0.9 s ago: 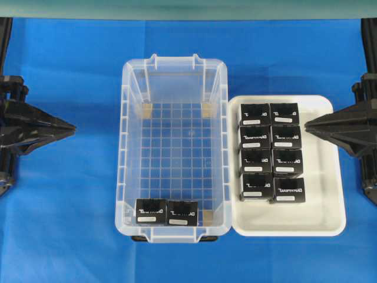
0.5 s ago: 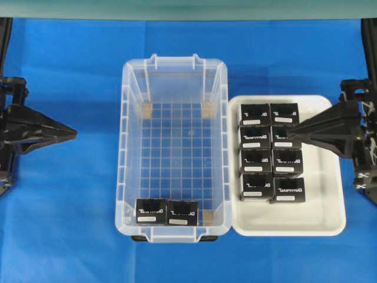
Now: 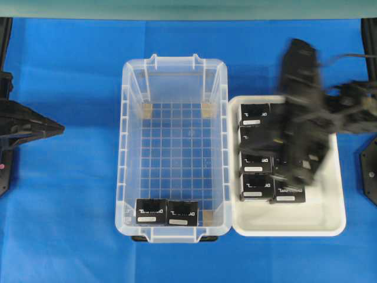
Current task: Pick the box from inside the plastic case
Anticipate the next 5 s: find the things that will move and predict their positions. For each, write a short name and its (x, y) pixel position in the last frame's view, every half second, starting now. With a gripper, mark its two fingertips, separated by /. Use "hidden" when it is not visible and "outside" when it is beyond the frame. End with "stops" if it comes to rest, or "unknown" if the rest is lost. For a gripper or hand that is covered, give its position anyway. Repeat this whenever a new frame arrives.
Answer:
small black box with white label: (183, 213) (183, 213) (183, 213) (183, 213) (183, 213) (183, 213) (183, 213) (183, 213) (183, 213) (183, 199) (184, 194)
robot's left gripper: (50, 119)/(50, 119) (54, 117)/(54, 117) (53, 118)/(53, 118) (52, 121)/(52, 121) (51, 127)/(51, 127) stops
robot's right gripper: (244, 149)/(244, 149) (199, 155)/(199, 155) (184, 173)/(184, 171) (186, 184)/(186, 177) (175, 200)/(172, 162) (179, 208)/(181, 171) (177, 223)/(178, 190) (175, 232)/(176, 199) (178, 229)/(179, 195) (177, 206)/(178, 172) (180, 215)/(180, 180)

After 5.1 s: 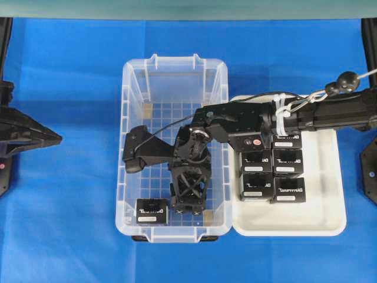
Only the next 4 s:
small black box with white label: (185, 194) (179, 183) (176, 144) (224, 104) (265, 115) (272, 120) stops
robot's left gripper: (49, 129)/(49, 129) (49, 129)/(49, 129) (46, 126)/(46, 126) (46, 125)/(46, 125) (46, 122)/(46, 122) (46, 122)/(46, 122) (46, 122)/(46, 122) (46, 119)/(46, 119) (43, 118)/(43, 118)
robot's right gripper: (179, 215)/(180, 180) (183, 205)/(181, 179) (165, 164)/(166, 136) (222, 116)/(219, 83) (267, 131)/(266, 103) (270, 136)/(269, 111) (269, 135)/(269, 111) (266, 139)/(266, 102) (273, 115)/(280, 72)

